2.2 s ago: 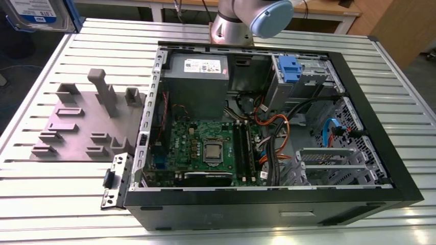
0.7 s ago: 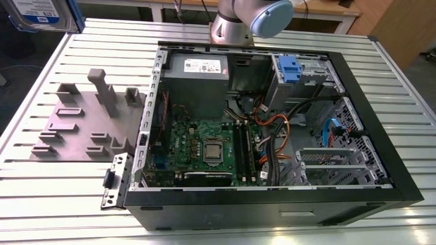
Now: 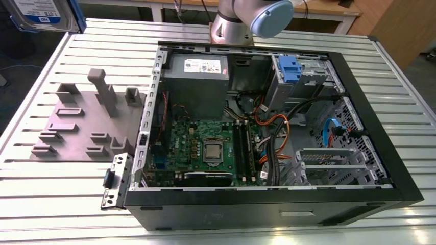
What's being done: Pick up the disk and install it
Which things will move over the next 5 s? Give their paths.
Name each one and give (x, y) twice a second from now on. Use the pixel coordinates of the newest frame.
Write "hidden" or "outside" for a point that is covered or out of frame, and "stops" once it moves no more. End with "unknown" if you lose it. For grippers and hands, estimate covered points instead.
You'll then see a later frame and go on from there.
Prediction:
hard disk in blue caddy: (45, 14) (46, 14) (47, 14) (48, 14) (49, 14) (49, 14) (50, 14) (50, 14) (50, 14) (52, 14) (55, 14)

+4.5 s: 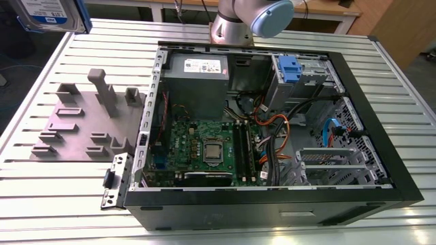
hard disk in blue caddy: (52, 14) (55, 14) (56, 14) (56, 14) (56, 14) (57, 14) (57, 14) (58, 14) stops

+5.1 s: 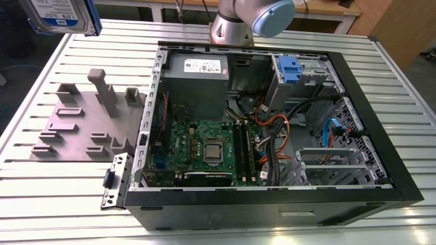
hard disk in blue caddy: (61, 14) (63, 14) (64, 14) (65, 14) (66, 14) (67, 14) (68, 14) (68, 14) (70, 15) (72, 15) (74, 15)

